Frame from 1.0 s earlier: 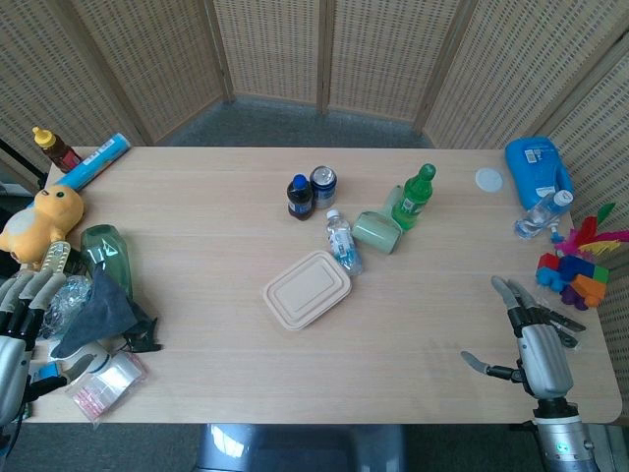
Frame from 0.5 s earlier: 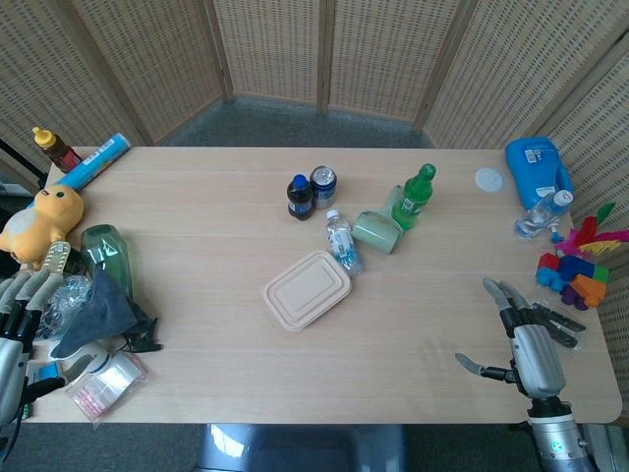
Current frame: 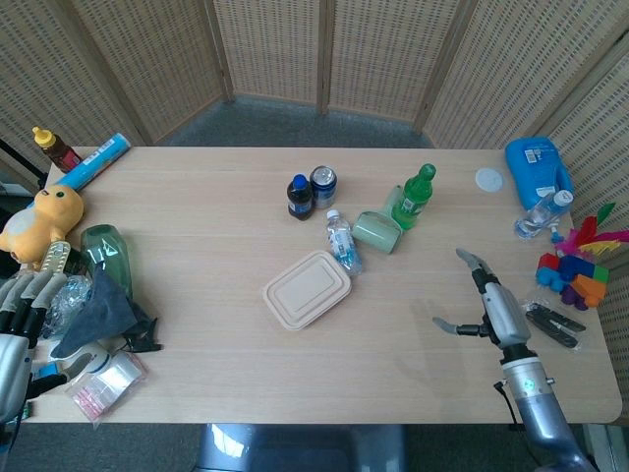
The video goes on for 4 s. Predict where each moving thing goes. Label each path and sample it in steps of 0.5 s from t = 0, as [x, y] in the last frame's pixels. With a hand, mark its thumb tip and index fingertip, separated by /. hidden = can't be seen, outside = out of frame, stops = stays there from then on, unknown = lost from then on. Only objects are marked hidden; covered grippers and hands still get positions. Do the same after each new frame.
green soda bottle: [414, 198] [414, 198] [414, 198] [414, 198] [414, 198] [413, 198] [408, 203] [414, 197] [433, 178]
left robot hand: [91, 356]/[65, 275] [89, 350]/[63, 272] [92, 348]/[72, 273] [97, 350]/[80, 276] stops
right robot hand: [433, 319]/[457, 250] [424, 270]/[450, 213] [417, 236]/[445, 185] [411, 212]/[442, 164] [404, 196]/[441, 150] [399, 188]/[440, 151] [407, 185]/[432, 172] [414, 177]/[439, 164] [433, 149]/[456, 141]

